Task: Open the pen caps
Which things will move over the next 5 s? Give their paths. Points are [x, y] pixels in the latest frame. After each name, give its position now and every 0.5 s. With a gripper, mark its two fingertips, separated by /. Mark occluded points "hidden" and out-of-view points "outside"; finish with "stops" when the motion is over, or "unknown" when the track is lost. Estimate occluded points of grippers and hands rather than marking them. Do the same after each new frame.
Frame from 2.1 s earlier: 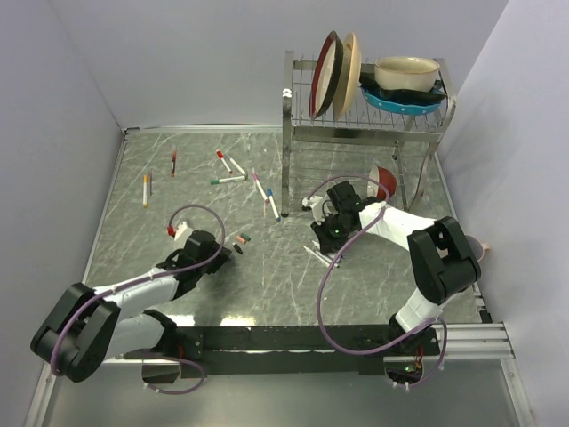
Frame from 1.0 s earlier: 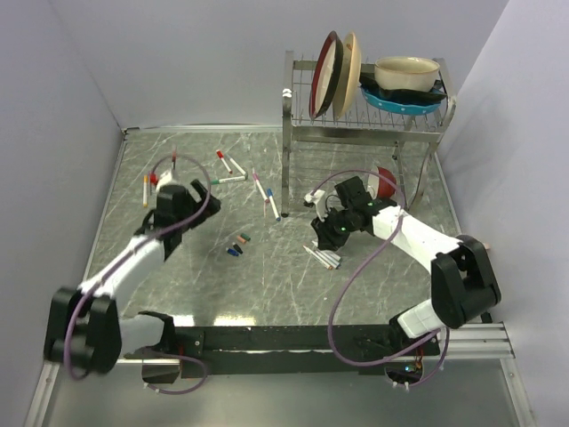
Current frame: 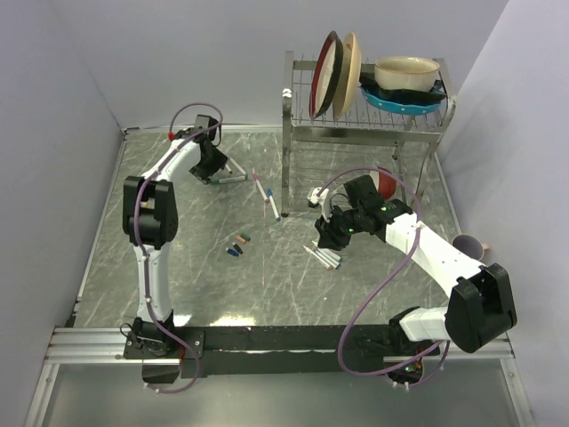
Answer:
white marker body with green tip: [231, 180] [231, 180] [231, 182] [230, 190] [229, 193] [229, 193] [229, 193] hidden [257, 226] [282, 247] [298, 260]
green marker cap: [214, 182] [214, 183] [215, 188] [217, 200] [218, 205] [218, 205] [218, 205] hidden hidden [275, 265] [291, 279]
robot's left gripper: [211, 182]/[222, 170] [210, 190]/[222, 178] [208, 192]/[214, 187] [199, 208]/[204, 204] [199, 218]/[218, 206] [207, 204]/[220, 202] [220, 207]/[223, 208] [220, 218]/[220, 218] [248, 242]/[248, 242] [289, 285]/[289, 285] [299, 289]/[299, 289]
robot's right gripper: [318, 245]/[321, 239] [319, 245]/[321, 239] [319, 245]/[321, 239] [319, 245]/[321, 239] [319, 245]/[321, 239] [319, 245]/[321, 239] [319, 245]/[321, 239] [318, 245]/[320, 240] [317, 281]/[313, 256] [316, 291]/[307, 259] [312, 285]/[308, 272]

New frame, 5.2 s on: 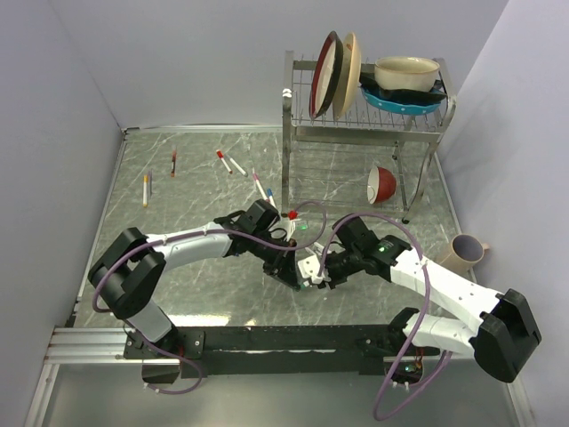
white marker body with green tip: [306, 266] [310, 268] [313, 267] [302, 248] [301, 242] [292, 247] [295, 261] [309, 247] [319, 239] [323, 247] [325, 253]
green marker cap: [299, 286] [301, 282] [295, 267] [286, 239] [286, 230] hidden hidden hidden hidden hidden hidden
robot's left gripper: [299, 289]/[299, 289] [301, 285]/[301, 285] [280, 250]/[291, 254] [278, 229]/[286, 226] [285, 226]/[288, 225] [281, 225]/[281, 225] [233, 225]/[234, 225] [231, 247]/[232, 247] [224, 259]/[225, 259] [223, 261]/[226, 259] [220, 263]/[228, 256]
robot's right gripper: [311, 283]/[309, 278] [311, 282]/[310, 281] [304, 274]/[304, 271] [290, 253]/[291, 251] [285, 244]/[286, 242] [280, 250]/[281, 248] [286, 273]/[287, 271] [302, 254]/[303, 252] [312, 242]/[314, 241] [318, 253]/[320, 252] [319, 253]/[321, 251]

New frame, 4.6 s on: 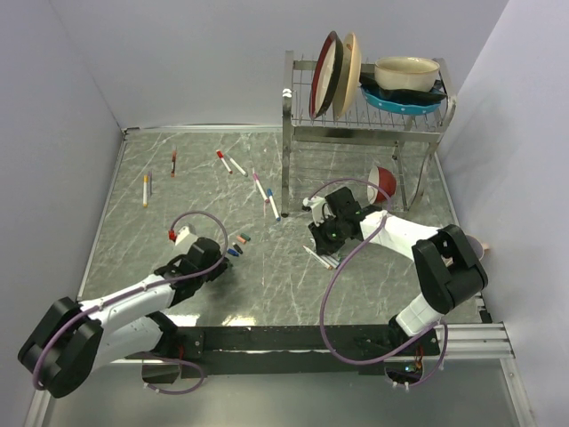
white marker body with yellow tip: [145, 193] [145, 193] [145, 193] [145, 193] [145, 193] [144, 193] [142, 195] [140, 196] hidden [227, 203] [264, 232]
yellow marker cap: [145, 179] [145, 179] [145, 179] [145, 179] hidden hidden hidden hidden hidden [221, 182] [258, 208]
robot's left gripper: [222, 262]/[226, 259] [219, 261]/[229, 253] [212, 237]/[235, 224] [190, 187]/[211, 173] [144, 189]/[159, 179] [134, 195]/[145, 190] [139, 202]/[147, 199] [140, 202]/[143, 201] [138, 182]/[141, 181] [231, 216]/[232, 216] [272, 246]/[273, 246]
robot's right gripper: [318, 252]/[320, 251] [319, 253]/[321, 251] [318, 251]/[321, 248] [317, 248]/[319, 243] [317, 247]/[319, 242] [317, 248]/[319, 243] [317, 249]/[318, 244] [317, 249]/[318, 244] [315, 249]/[317, 244] [312, 247]/[314, 238] [298, 251]/[300, 244]

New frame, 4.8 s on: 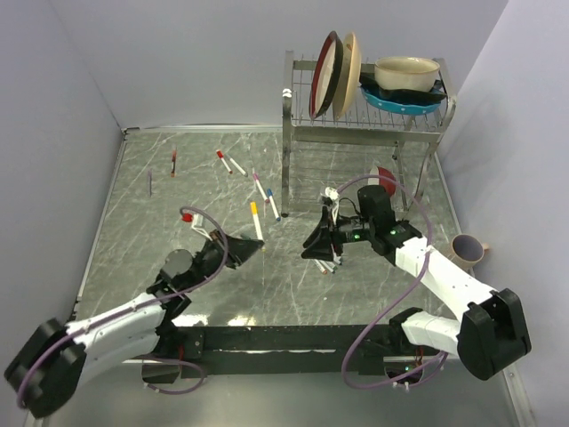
white marker body with yellow tip: [259, 231] [275, 234] [290, 236] [301, 240] [301, 246] [300, 249] [296, 252] [299, 257] [303, 258] stops
yellow marker cap: [253, 207] [269, 210] [285, 213] [292, 218] hidden hidden hidden hidden hidden hidden [221, 247]
robot's left gripper: [261, 241]/[262, 241] [297, 241]/[298, 241] [305, 242]/[306, 242] [290, 231]/[302, 233] [284, 228]/[297, 227] [294, 227]/[295, 227] [233, 193]/[233, 193] [215, 233]/[215, 232] [212, 253]/[213, 253] [214, 252]/[219, 247] [201, 247]/[222, 230]
robot's right gripper: [301, 254]/[303, 245] [296, 234]/[300, 229] [297, 229]/[300, 228] [295, 237]/[295, 237] [294, 248]/[295, 247] [294, 250]/[295, 249] [287, 250]/[287, 249] [296, 257]/[297, 256] [301, 260]/[302, 259] [303, 259]/[306, 255] [304, 252]/[307, 247]

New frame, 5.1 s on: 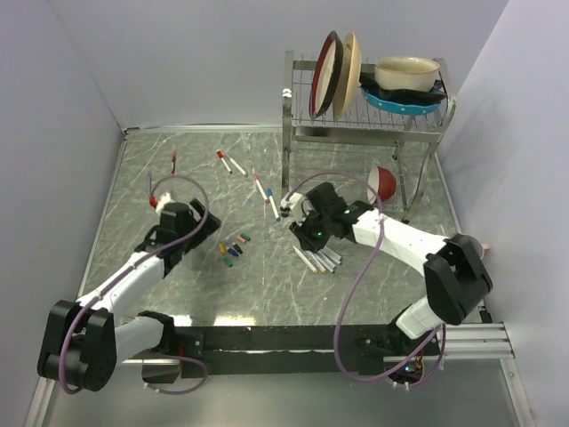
thin purple pen: [150, 183] [150, 183] [150, 183] [150, 182] [159, 190] [191, 203] [206, 223] [232, 233] [259, 234] [283, 235] [297, 237]
robot's left gripper: [197, 238]/[218, 221] [149, 171]/[171, 156] [142, 182]/[156, 176] [147, 186]/[151, 185] [160, 201]/[160, 201] [195, 204]/[195, 204] [205, 224]/[205, 224] [240, 238]/[240, 238] [269, 236]/[269, 236] [285, 236]/[285, 236] [306, 240]/[306, 240]
robot's right gripper: [303, 248]/[306, 243] [308, 241]/[311, 235] [308, 245]/[311, 237] [309, 244]/[312, 237] [313, 241]/[315, 232] [315, 237]/[320, 217] [308, 249]/[313, 220] [314, 252]/[316, 230] [316, 258]/[316, 236] [308, 258]/[310, 239] [302, 255]/[304, 244]

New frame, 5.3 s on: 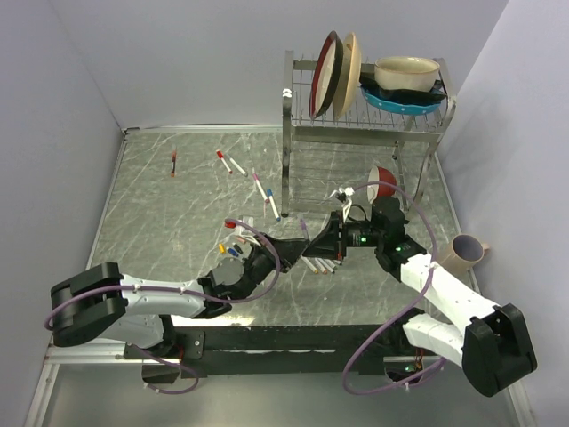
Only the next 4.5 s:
thin purple pen: [307, 238] [309, 250] [309, 253] [297, 242] [291, 246] [286, 255] [302, 252] [316, 249] [319, 252] [320, 254]
robot's left gripper: [309, 240]/[309, 240] [296, 231]/[309, 233] [303, 229]/[307, 230] [285, 220]/[285, 220] [262, 224]/[262, 224] [210, 202]/[210, 202] [211, 222]/[211, 222] [214, 252]/[214, 252] [214, 260]/[215, 260] [214, 264]/[216, 262]
robot's right gripper: [302, 251]/[302, 251] [303, 260]/[303, 259] [303, 262]/[303, 261] [297, 250]/[297, 249] [283, 247]/[283, 246] [292, 263]/[292, 262] [306, 258]/[307, 256] [322, 256]/[324, 255] stops

